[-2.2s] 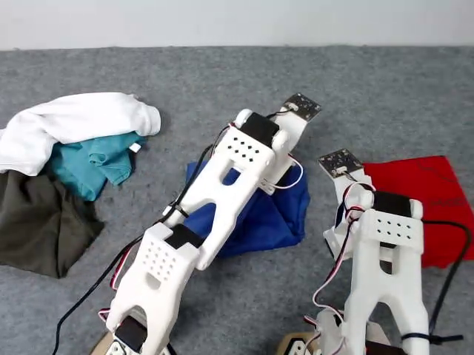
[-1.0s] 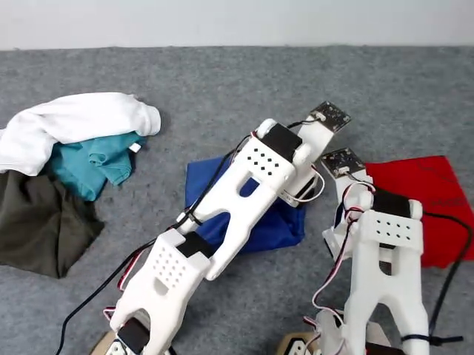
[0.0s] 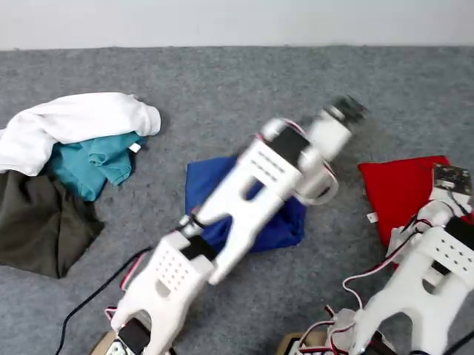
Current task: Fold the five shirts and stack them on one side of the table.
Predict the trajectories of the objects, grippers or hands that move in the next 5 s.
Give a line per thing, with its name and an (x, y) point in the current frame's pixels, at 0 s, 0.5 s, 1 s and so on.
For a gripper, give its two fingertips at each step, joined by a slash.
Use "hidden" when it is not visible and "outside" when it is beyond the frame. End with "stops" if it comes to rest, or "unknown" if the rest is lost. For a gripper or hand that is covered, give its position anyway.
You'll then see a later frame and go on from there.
left gripper: (294, 188)/(300, 192) (227, 170)/(240, 175) (279, 209)/(290, 218) (285, 212)/(297, 222) (292, 215)/(303, 226) (298, 218)/(309, 229) (231, 195)/(244, 203) (165, 172)/(180, 176) (125, 158)/(141, 160) stops
right gripper: (393, 257)/(405, 260) (394, 256)/(406, 260) (394, 256)/(406, 260) (393, 255)/(405, 258) (392, 253)/(403, 257) (390, 252)/(402, 255) (349, 234)/(361, 234) (308, 216)/(319, 212) (284, 205)/(295, 200) (288, 204)/(298, 199) (292, 203)/(301, 199)

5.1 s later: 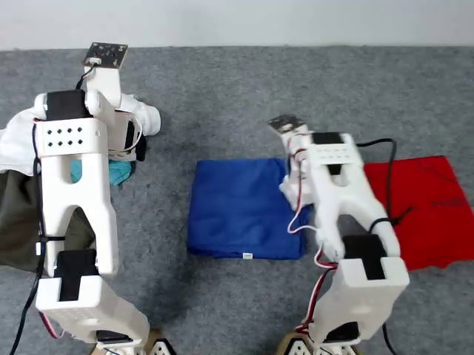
blue shirt: (247, 209) (247, 209) (247, 209) (247, 208) (288, 189) (358, 184) (407, 204) (433, 225) (429, 227) (425, 228) (422, 226)
left gripper: (125, 158)/(141, 160) (127, 166)/(144, 167) (130, 166)/(147, 169) (134, 166)/(150, 169) (134, 166)/(150, 169) (134, 166)/(150, 169) (135, 166)/(151, 169) (138, 168)/(154, 171) (148, 174)/(164, 178) (148, 174)/(164, 178) (149, 179)/(165, 184)
right gripper: (293, 203)/(301, 199) (292, 199)/(302, 196) (277, 187)/(288, 183) (276, 186)/(282, 184) (327, 170)/(332, 170) (407, 175)/(412, 177) (455, 211)/(457, 215) (473, 242)/(473, 246) (459, 214)/(460, 218) (382, 190)/(393, 194) (365, 189)/(377, 193)

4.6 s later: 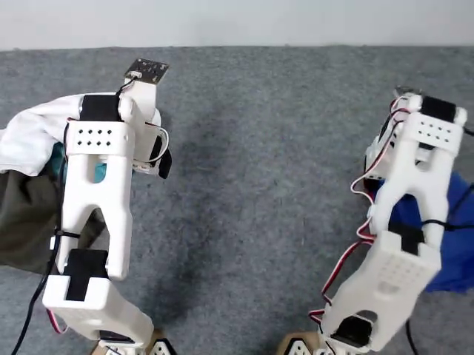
dark olive shirt: (41, 222) (41, 222) (41, 222) (41, 222) (47, 217) (53, 211) (59, 205) (117, 194) (186, 183) (251, 193) (288, 189)
left gripper: (148, 174)/(164, 178) (149, 181)/(165, 185) (149, 182)/(165, 186) (125, 181)/(144, 183) (102, 176)/(119, 177) (82, 170)/(93, 170) (61, 165)/(67, 163) (107, 155)/(112, 155) (169, 145)/(174, 147) (243, 160)/(247, 165) (273, 144)/(279, 149)
right gripper: (367, 185)/(379, 189) (364, 190)/(376, 194) (377, 187)/(389, 190) (367, 177)/(380, 180) (363, 181)/(377, 184) (363, 189)/(377, 192) (363, 196)/(376, 199) (370, 200)/(383, 204) (379, 204)/(392, 208) (384, 207)/(397, 211) (382, 211)/(395, 216)

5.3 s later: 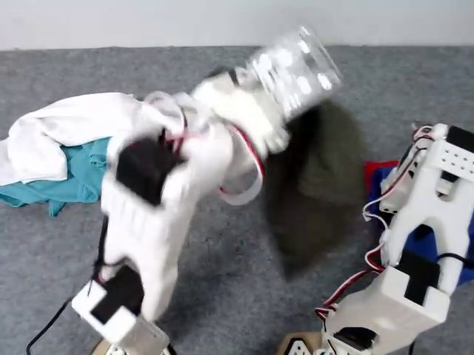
dark olive shirt: (308, 180) (224, 188) (194, 179) (193, 179) (191, 179) (190, 180) (191, 180) (192, 180) (215, 177) (239, 175) (262, 173)
left gripper: (283, 123)/(289, 128) (209, 166)/(213, 169) (120, 160)/(124, 160) (114, 164)/(121, 164) (108, 168)/(117, 167) (101, 172)/(113, 171) (107, 176)/(121, 176) (113, 180)/(128, 180) stops
right gripper: (381, 214)/(393, 219) (413, 220)/(425, 226) (379, 222)/(393, 225) (335, 213)/(348, 213) (290, 205)/(303, 202) (245, 197)/(258, 190) (245, 192)/(254, 188) (245, 188)/(250, 186) (264, 196)/(269, 194) (283, 204)/(288, 201) (302, 212)/(307, 209)

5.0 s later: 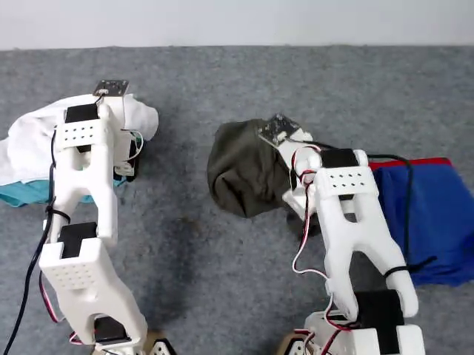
dark olive shirt: (262, 173) (228, 181) (202, 190) (211, 202) (218, 211) (217, 211) (216, 210) (215, 210) (218, 212) stops
left gripper: (113, 180)/(131, 181) (105, 189)/(122, 189) (101, 193)/(117, 193) (114, 181)/(130, 182) (125, 170)/(142, 171) (130, 160)/(147, 161) (135, 149)/(151, 150) (138, 148)/(150, 150) (132, 192)/(137, 193) (131, 225)/(137, 228) (134, 236)/(139, 239)
right gripper: (302, 212)/(307, 209) (286, 185)/(291, 182) (278, 171)/(283, 168) (305, 210)/(310, 208) (327, 242)/(332, 240) (327, 242)/(332, 240) (327, 242)/(332, 240) (327, 242)/(332, 240) (327, 248)/(336, 243) (320, 244)/(334, 237) (303, 227)/(319, 221)

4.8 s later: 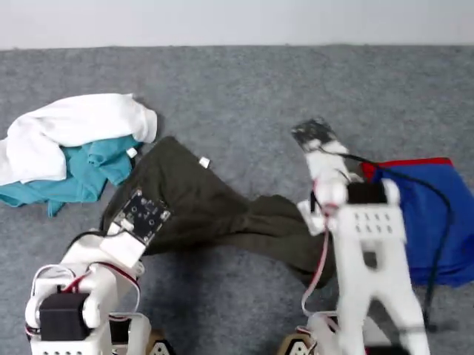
dark olive shirt: (218, 213) (218, 213) (218, 213) (222, 212) (222, 217) (234, 217) (263, 163) (269, 151) (270, 202) (261, 199) (245, 160)
left gripper: (134, 235)/(139, 238) (134, 237)/(139, 240) (134, 237)/(139, 240) (135, 236)/(140, 239) (135, 235)/(140, 238) (126, 209)/(131, 211) (101, 113)/(108, 115) (53, 91)/(63, 92) (30, 122)/(41, 123) (61, 119)/(70, 121) (85, 81)/(92, 83)
right gripper: (308, 229)/(324, 223) (296, 223)/(312, 217) (301, 222)/(309, 219) (311, 203)/(316, 201) (330, 215)/(335, 212) (349, 200)/(355, 197) (382, 95)/(390, 94) (437, 79)/(447, 78) (468, 132)/(469, 131) (444, 84)/(452, 83) (390, 17)/(399, 15)

